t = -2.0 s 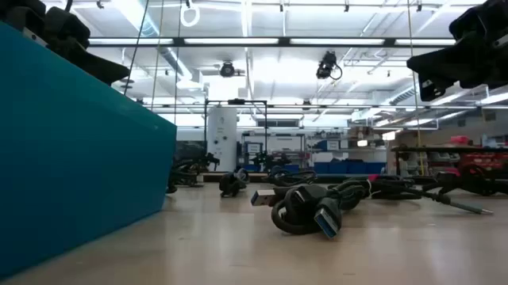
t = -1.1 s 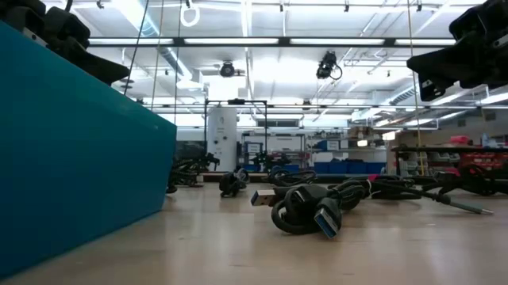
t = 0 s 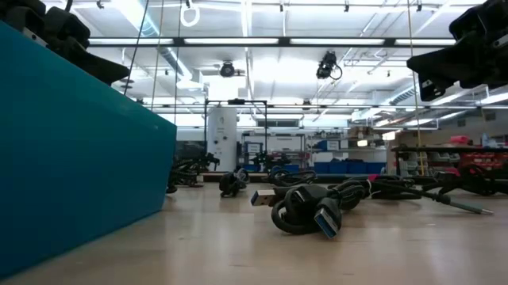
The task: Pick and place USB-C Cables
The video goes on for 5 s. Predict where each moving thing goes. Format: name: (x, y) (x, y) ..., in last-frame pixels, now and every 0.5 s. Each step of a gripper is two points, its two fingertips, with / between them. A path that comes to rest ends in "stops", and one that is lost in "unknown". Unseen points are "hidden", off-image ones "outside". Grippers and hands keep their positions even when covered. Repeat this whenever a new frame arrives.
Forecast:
robot's left gripper: (127, 73)/(126, 72) (128, 69)/(126, 68) outside outside outside outside (158, 39)/(163, 31) (188, 103)/(189, 105) (186, 162)/(191, 165) (190, 169)/(200, 170) (189, 168)/(199, 169)
robot's right gripper: (408, 64)/(406, 65) (408, 64)/(406, 65) (408, 64)/(406, 65) (407, 13)/(406, 15) outside outside outside outside outside stops

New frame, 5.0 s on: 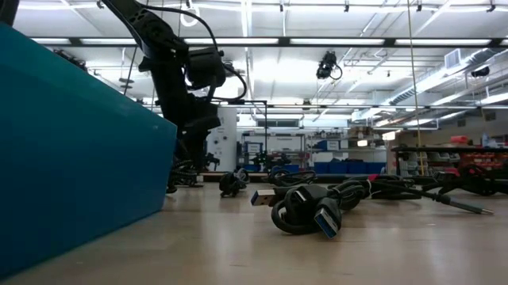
bundled black cable: (181, 175) (181, 175) (181, 165) (175, 41) (6, 21) hidden hidden hidden hidden hidden hidden
robot's left gripper: (189, 168)/(199, 169) (187, 183)/(199, 184) (198, 167)/(198, 167) (171, 19)/(170, 19) outside outside outside (182, 114)/(182, 110) (196, 118)/(185, 110) (191, 154)/(177, 149) (184, 188)/(171, 188)

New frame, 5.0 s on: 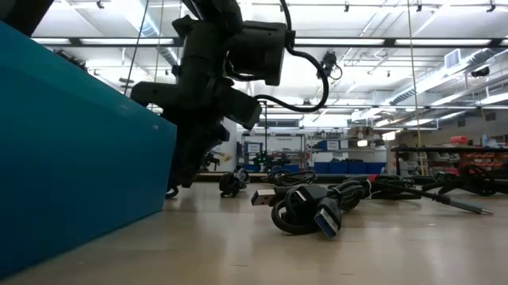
bundled black cable: (167, 188) (165, 168) hidden hidden hidden hidden (138, 103) hidden hidden hidden hidden
robot's left gripper: (184, 188)/(171, 188) (170, 159)/(168, 158) outside outside outside (17, 121)/(9, 118) (118, 135)/(114, 133) (70, 129)/(65, 126) (82, 137)/(71, 131) (86, 139)/(66, 131) (129, 118)/(123, 112)

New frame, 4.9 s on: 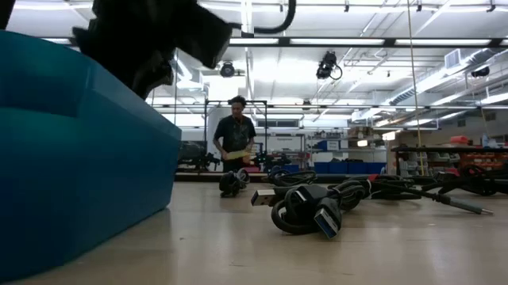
blue plastic bin: (82, 155) (82, 155) (85, 158) (88, 160) (95, 162) (108, 163) (121, 165) stops
robot's left gripper: (117, 136)/(108, 133) (155, 57)/(150, 49) (116, 123)/(103, 122) (107, 158)/(93, 163) (130, 168)/(130, 169) (155, 167)/(155, 168) (163, 144)/(164, 147) (209, 55)/(217, 52) outside outside outside
robot's right gripper: outside outside outside outside outside outside outside outside outside/(400, 10) (492, 99)/(491, 111) outside

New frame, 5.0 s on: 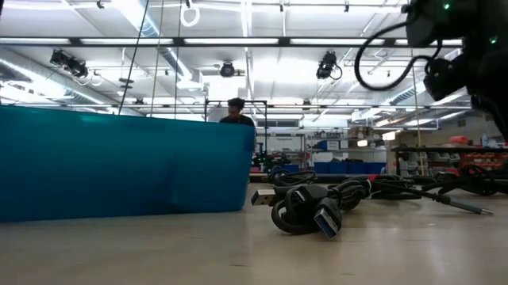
loosely coiled black cable: (474, 181) (474, 181) (473, 182) (464, 169) (429, 115) hidden hidden hidden hidden hidden hidden
robot's right gripper: outside (506, 163)/(502, 161) (485, 181)/(480, 175) (487, 187)/(486, 186) (391, 63)/(391, 65) outside outside outside outside outside outside

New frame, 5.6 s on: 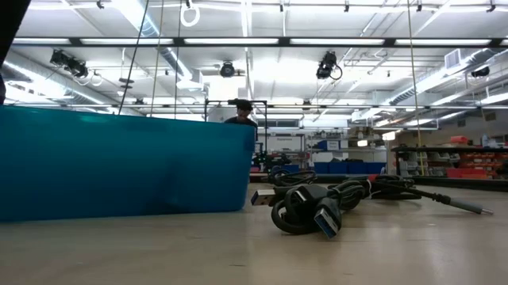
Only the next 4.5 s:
loosely coiled black cable: hidden hidden (308, 5) (251, 23) (228, 35) (186, 65) (114, 109) (70, 139) hidden hidden
robot's left gripper: outside outside outside outside outside outside outside (48, 110)/(48, 110) (30, 169)/(30, 169) (41, 166)/(43, 168)

